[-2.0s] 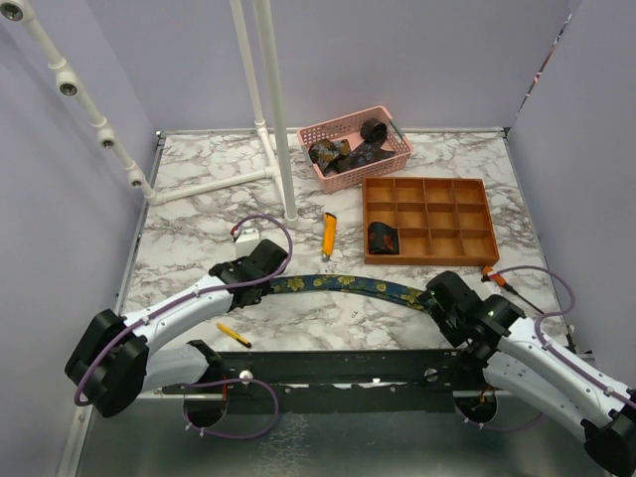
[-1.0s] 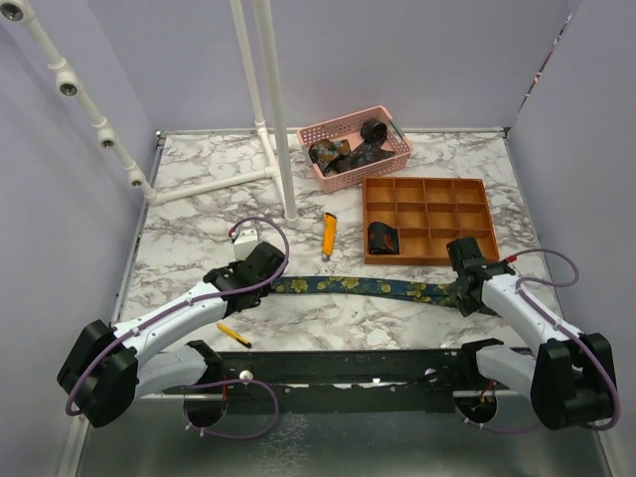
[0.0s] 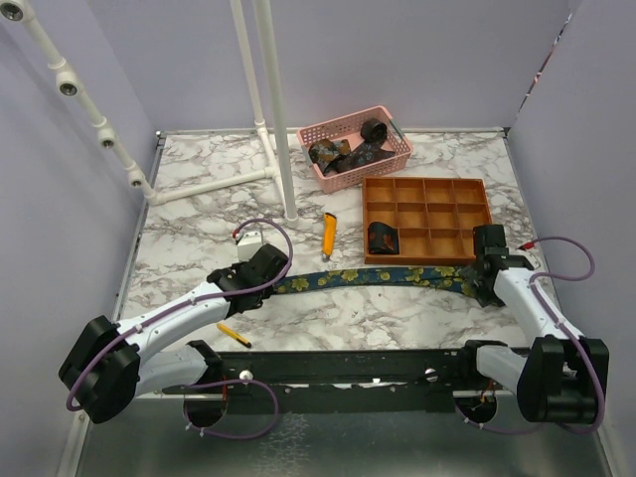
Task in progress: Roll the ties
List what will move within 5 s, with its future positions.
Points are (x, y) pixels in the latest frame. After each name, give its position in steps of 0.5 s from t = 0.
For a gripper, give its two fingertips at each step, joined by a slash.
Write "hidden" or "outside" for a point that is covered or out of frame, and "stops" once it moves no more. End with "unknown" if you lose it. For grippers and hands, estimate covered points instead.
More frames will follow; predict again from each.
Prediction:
blue floral tie: (394, 276) (399, 280) (403, 283) stops
robot's right gripper: (468, 282)/(480, 299) (478, 290)/(485, 299) (491, 289)/(491, 289) (511, 288)/(511, 288) (503, 280)/(517, 301) (500, 286)/(512, 308) (508, 288)/(508, 288) (516, 293)/(516, 293) (524, 293)/(524, 293) (528, 285)/(528, 285) (515, 272)/(520, 282)

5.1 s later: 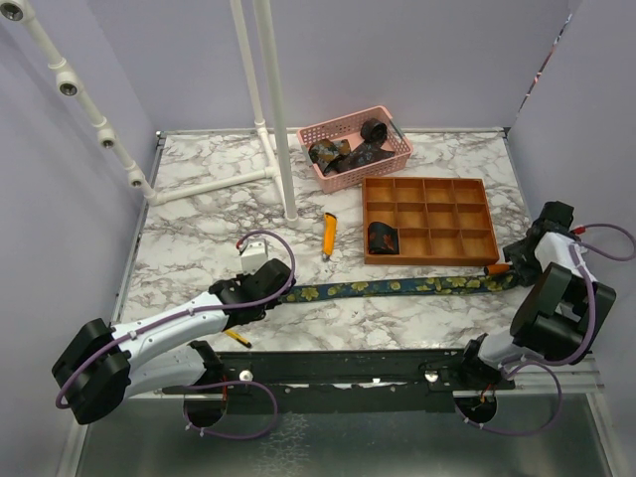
robot's right gripper: (509, 263)/(520, 283) (500, 238)/(516, 267) (391, 260)/(403, 265) (301, 282)/(306, 281) (279, 287)/(282, 286) (276, 296)/(277, 296) (273, 298)/(273, 298) (270, 302)/(271, 302) (270, 298)/(273, 299) (283, 285)/(297, 287) (324, 285)/(332, 287)

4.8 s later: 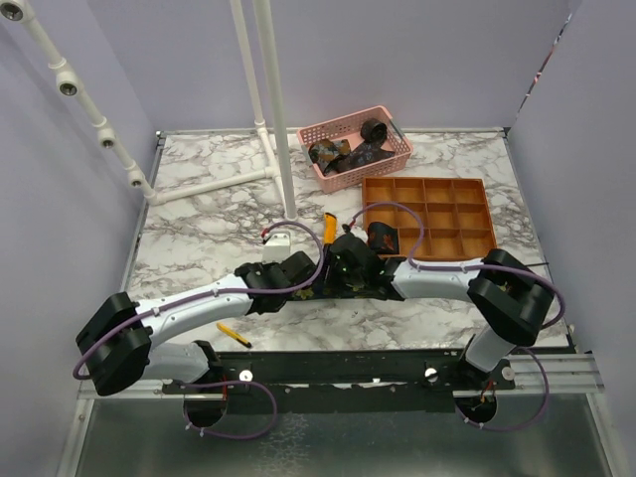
blue floral tie: (411, 288) (425, 288) (439, 288) (438, 288) (438, 288) (412, 288) (411, 288) (413, 287) stops
robot's left gripper: (276, 288)/(276, 288) (277, 285)/(277, 285) (296, 289)/(296, 289) (295, 287)/(317, 293) (296, 280)/(329, 286) (250, 264)/(282, 254) (255, 277)/(284, 266) (266, 286)/(290, 275) (279, 288)/(299, 279) (293, 285)/(304, 280) (294, 286)/(307, 280)
robot's right gripper: (309, 278)/(324, 282) (338, 292)/(345, 294) (357, 304)/(365, 305) (360, 305)/(369, 306) (352, 301)/(369, 302) (301, 281)/(319, 282) (296, 286)/(307, 288) (306, 290)/(308, 291) stops

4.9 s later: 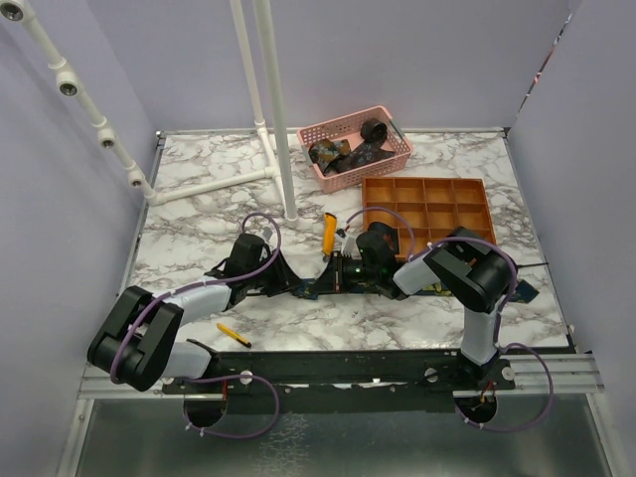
blue floral tie: (416, 286) (416, 286) (415, 286) (413, 285) (409, 285) (403, 285) (402, 312) (395, 321) (384, 328) (379, 331) (381, 323)
robot's left gripper: (295, 286)/(303, 283) (291, 291)/(300, 287) (291, 286)/(303, 282) (301, 287)/(301, 287) (283, 287)/(283, 287) (277, 287)/(277, 287) (283, 295)/(283, 295) (279, 281)/(280, 281) (258, 282)/(258, 282) stops
robot's right gripper: (311, 290)/(311, 290) (310, 289)/(311, 289) (310, 290)/(310, 290) (309, 291)/(310, 291) (321, 272)/(329, 273) (341, 273)/(347, 274) (351, 300)/(357, 302) (353, 302)/(360, 304) (353, 318)/(359, 318) (357, 333)/(363, 332) (365, 329)/(371, 330)

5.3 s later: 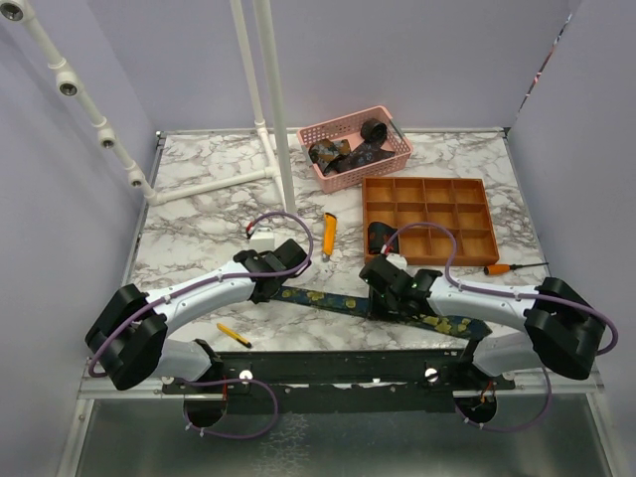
blue floral tie: (386, 309) (386, 296) (391, 294) (396, 294) (396, 294) (386, 295) (377, 292) (376, 292) stops
robot's left gripper: (254, 286)/(254, 286) (251, 284)/(251, 284) (252, 274)/(252, 274) (278, 277)/(279, 277) (277, 274)/(296, 279) (249, 254)/(282, 248) (222, 268)/(250, 253) (217, 270)/(244, 253) (220, 274)/(246, 257) (247, 284)/(269, 267) (270, 285)/(285, 272)
robot's right gripper: (368, 315)/(375, 316) (370, 300)/(381, 300) (373, 306)/(384, 306) (379, 317)/(389, 318) (377, 315)/(388, 315) (340, 300)/(362, 302) (276, 270)/(299, 279) (267, 274)/(286, 284) (273, 282)/(275, 283) (293, 295)/(294, 295) (305, 303)/(306, 303)

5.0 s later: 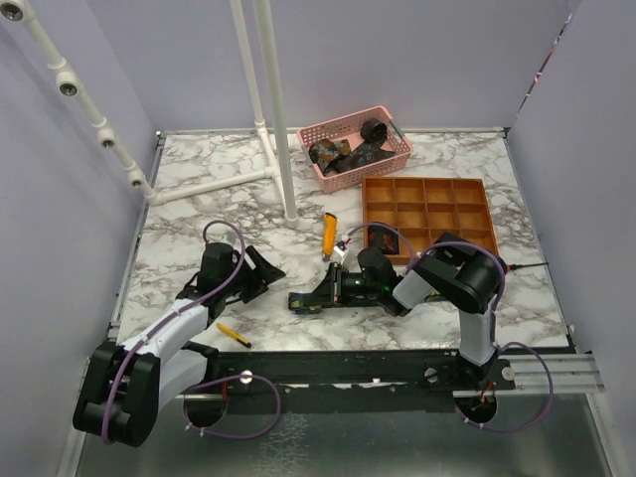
robot's left gripper: (268, 285)/(284, 273) (291, 286)/(300, 281) (282, 288)/(293, 281) (271, 291)/(286, 282) (270, 290)/(285, 281) (270, 290)/(285, 281) (270, 288)/(285, 279) (270, 289)/(285, 280) (272, 291)/(286, 282) (277, 291)/(292, 283) (286, 291)/(298, 285)
robot's right gripper: (305, 303)/(306, 303) (304, 297)/(305, 297) (304, 294)/(305, 294) (307, 292)/(314, 294) (313, 293)/(329, 297) (310, 297)/(325, 302) (310, 293)/(318, 296) (311, 293)/(312, 293) stops

